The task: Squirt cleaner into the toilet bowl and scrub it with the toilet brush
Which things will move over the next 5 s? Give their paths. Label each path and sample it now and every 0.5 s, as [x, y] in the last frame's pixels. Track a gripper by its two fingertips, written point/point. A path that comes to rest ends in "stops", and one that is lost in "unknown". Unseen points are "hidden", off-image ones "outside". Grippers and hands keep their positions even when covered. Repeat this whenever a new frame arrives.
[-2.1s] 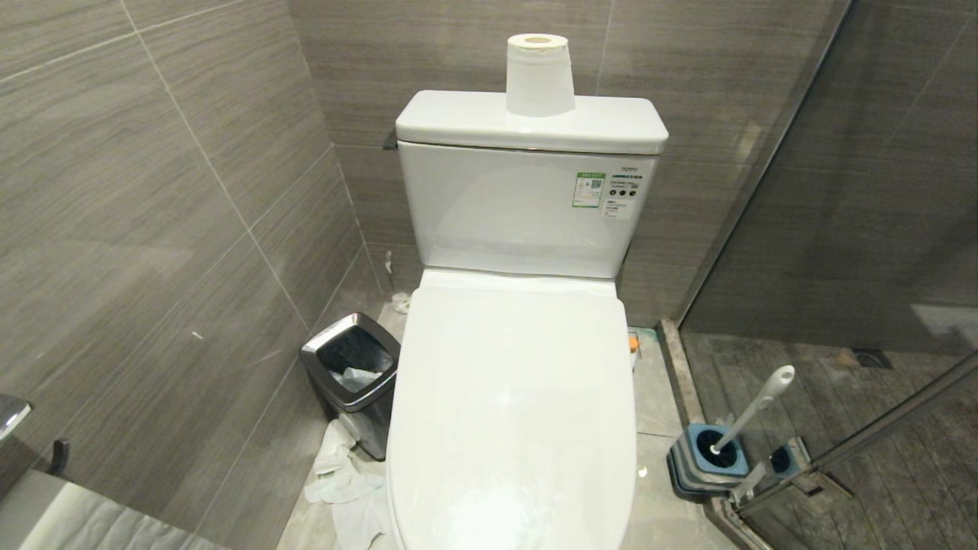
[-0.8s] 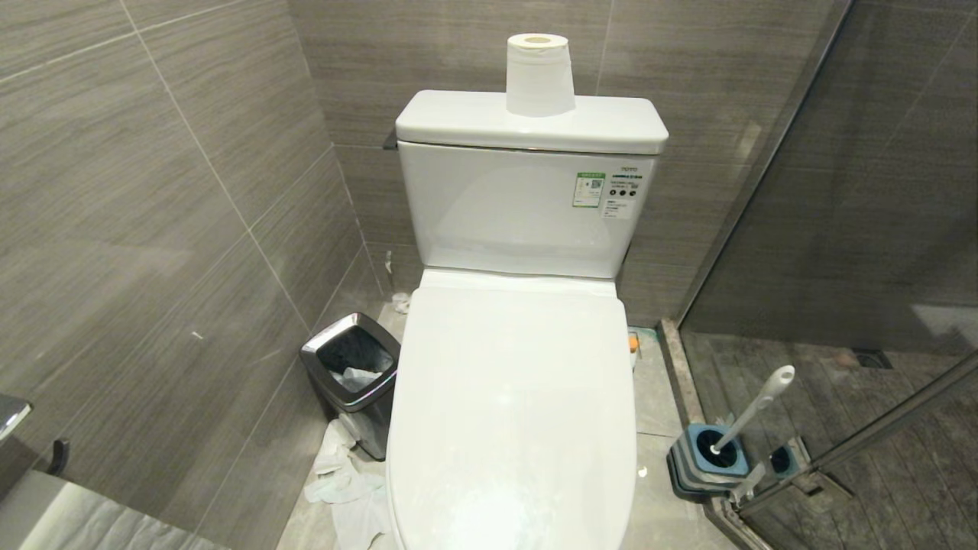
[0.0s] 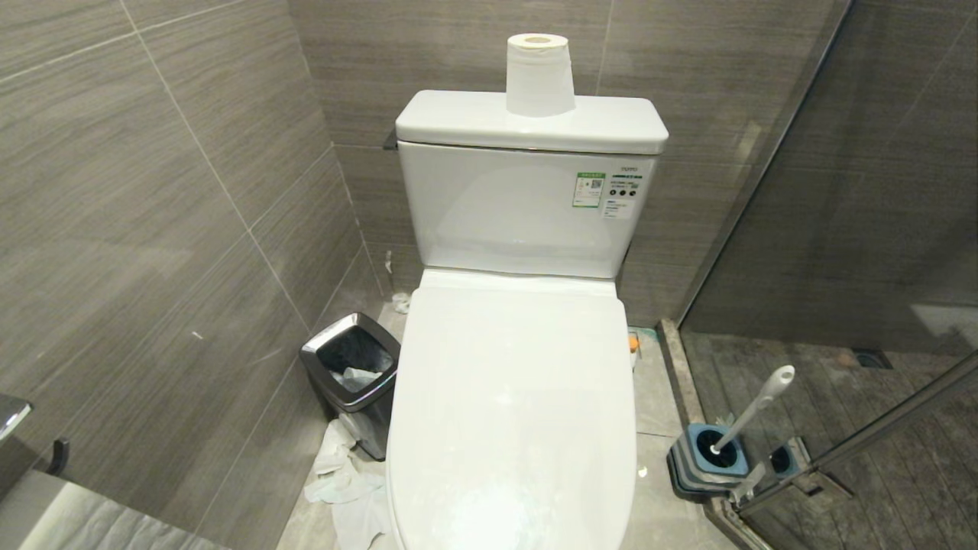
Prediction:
left gripper: outside outside outside outside outside outside outside outside outside [133, 281]/[154, 290] [277, 273]/[289, 283]

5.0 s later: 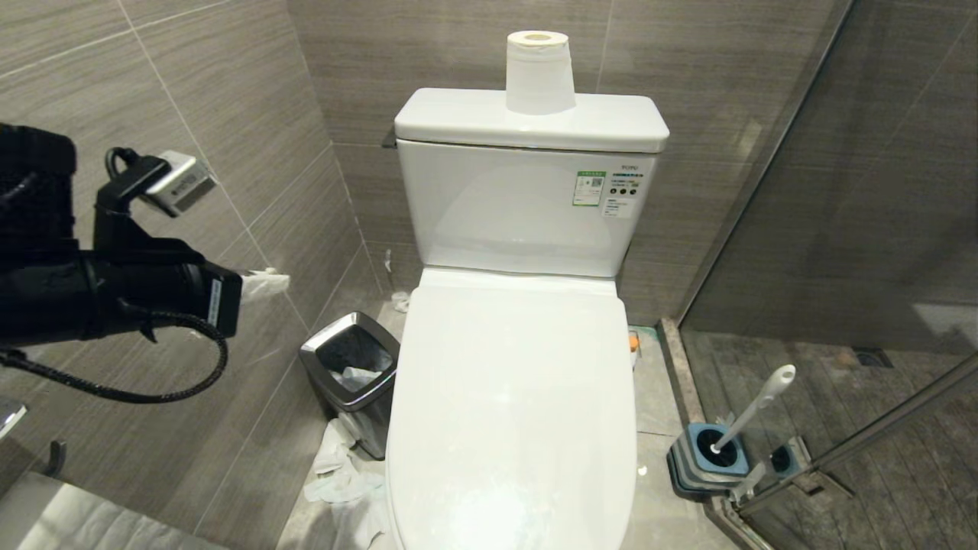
left gripper: [277, 273]/[289, 283] [336, 277]/[343, 284] [347, 293]/[354, 299] [340, 324]/[347, 330] [333, 362]/[336, 370] [343, 380]/[344, 394] [369, 376]/[365, 393] [382, 375]/[383, 393] [378, 381]/[376, 399] stops

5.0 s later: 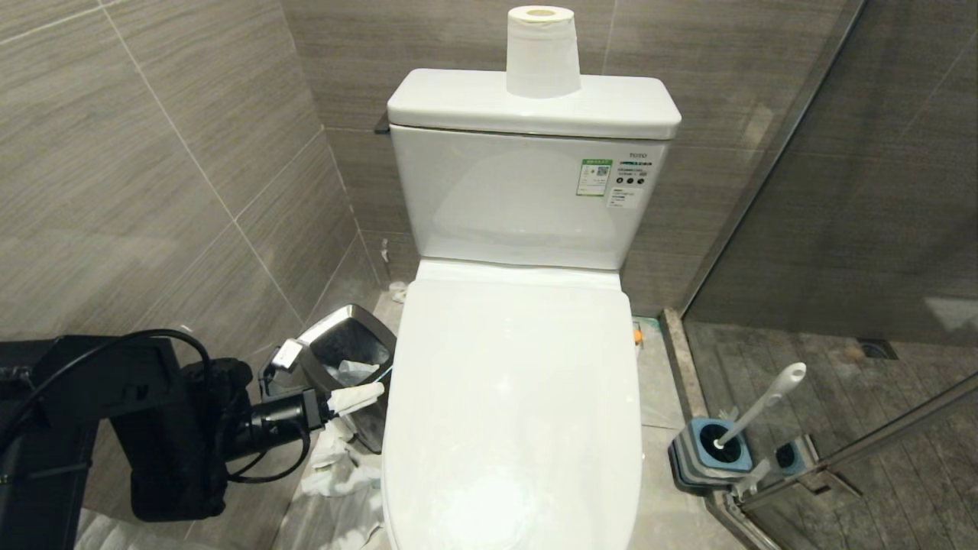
left gripper: [382, 388]/[379, 397] [376, 388]/[372, 402] [373, 412]/[372, 424] [371, 438]/[374, 448] [381, 451]/[385, 476] [388, 458]/[396, 482] [393, 472]/[400, 493] [399, 493]/[406, 512] [413, 535]/[419, 548] [416, 540]/[421, 548] [424, 522]/[428, 541]

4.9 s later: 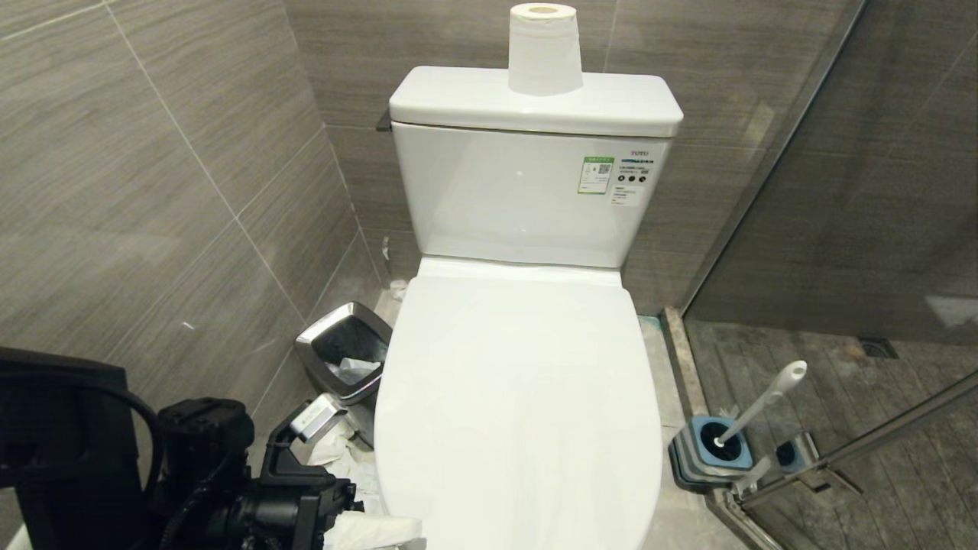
white toilet lid and seat: [518, 425] [521, 412] [523, 383] [526, 339] [530, 297] [532, 256] [533, 215] [532, 197] [532, 169] [532, 151] [532, 141]
left gripper: [422, 527]/[426, 545] [432, 487]/[436, 509] [405, 452]/[420, 467] [420, 353]/[446, 382] [440, 268]/[466, 318] [461, 192]/[483, 261] [481, 116]/[501, 205] [484, 85]/[501, 176] [472, 34]/[489, 133] [478, 56]/[487, 133] [479, 79]/[482, 140]

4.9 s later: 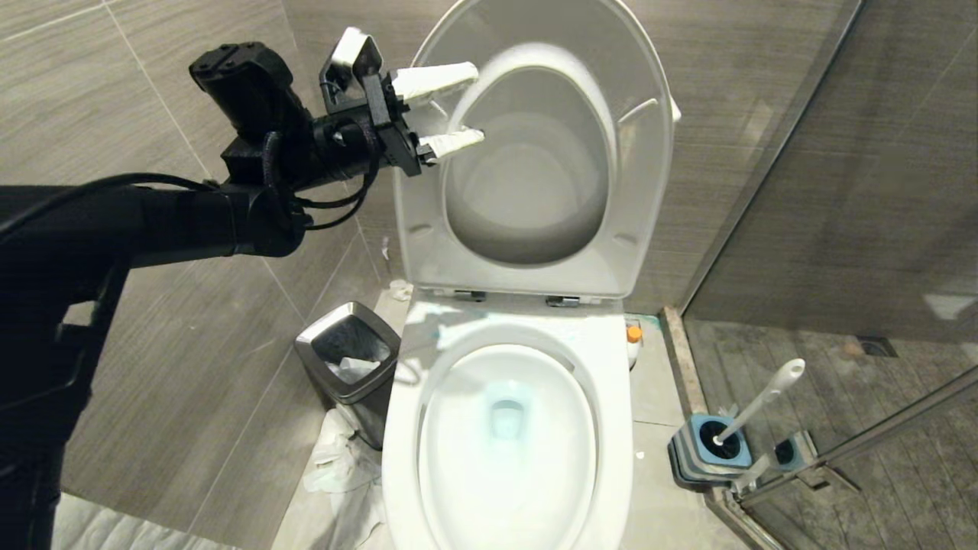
left gripper: [477, 70]/[483, 136] [483, 105]/[481, 152] [490, 137]/[481, 167] [501, 159]/[494, 172] [503, 128]/[488, 159] [473, 36]/[456, 123] [414, 21]/[374, 128] outside outside outside outside

